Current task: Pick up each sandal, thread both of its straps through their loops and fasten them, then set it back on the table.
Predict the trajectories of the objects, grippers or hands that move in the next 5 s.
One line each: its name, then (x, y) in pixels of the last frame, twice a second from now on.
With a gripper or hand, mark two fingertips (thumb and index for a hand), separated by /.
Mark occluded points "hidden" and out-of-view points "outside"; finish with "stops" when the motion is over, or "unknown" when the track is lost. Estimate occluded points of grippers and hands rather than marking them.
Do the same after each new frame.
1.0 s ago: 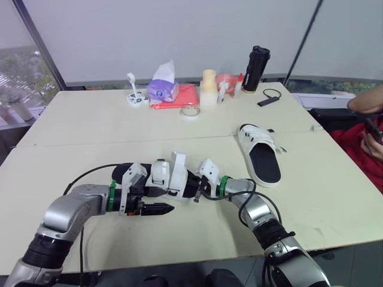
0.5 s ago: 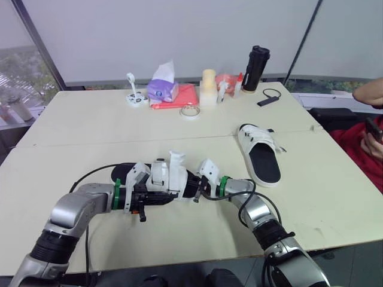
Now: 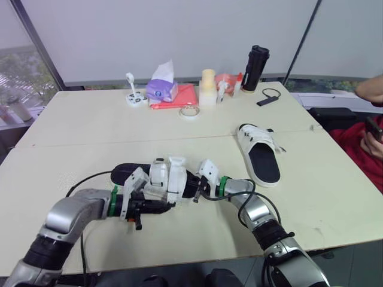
left gripper: (175, 204)/(171, 207) (154, 247)/(151, 245) (165, 229)/(163, 228) (172, 223)/(170, 222) (178, 217)/(175, 216) (184, 193)/(181, 194) (189, 170)/(187, 171) (185, 153)/(183, 154) (183, 154)/(182, 151) (186, 149)/(185, 149) (185, 150)/(183, 152)

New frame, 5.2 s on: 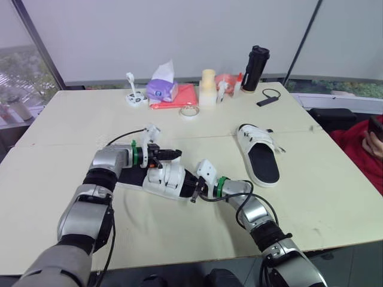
white and black sandal: (156, 180) (156, 180) (159, 179) (165, 177) (166, 177) (166, 177) (167, 178) (177, 162) (170, 145) (164, 145) (167, 146)
left gripper: (182, 152)/(180, 154) (182, 160)/(176, 156) (168, 163)/(158, 155) (153, 171)/(145, 164) (162, 174)/(152, 169) (174, 171)/(164, 171) (181, 170)/(174, 175) (190, 153)/(185, 159) (189, 134)/(181, 131) (184, 140)/(175, 135) (185, 150)/(176, 149)
right gripper: (175, 183)/(177, 178) (174, 183)/(176, 178) (180, 182)/(182, 175) (196, 188)/(202, 172) (215, 188)/(229, 167) (227, 181)/(244, 163) (226, 181)/(243, 163) (227, 175)/(245, 158) (227, 165)/(246, 149) (226, 163)/(246, 147) (227, 165)/(247, 150)
human hand: (379, 136)/(366, 131) (379, 136)/(365, 130) (381, 136)/(371, 131) (382, 139)/(381, 134) outside outside outside outside outside outside outside

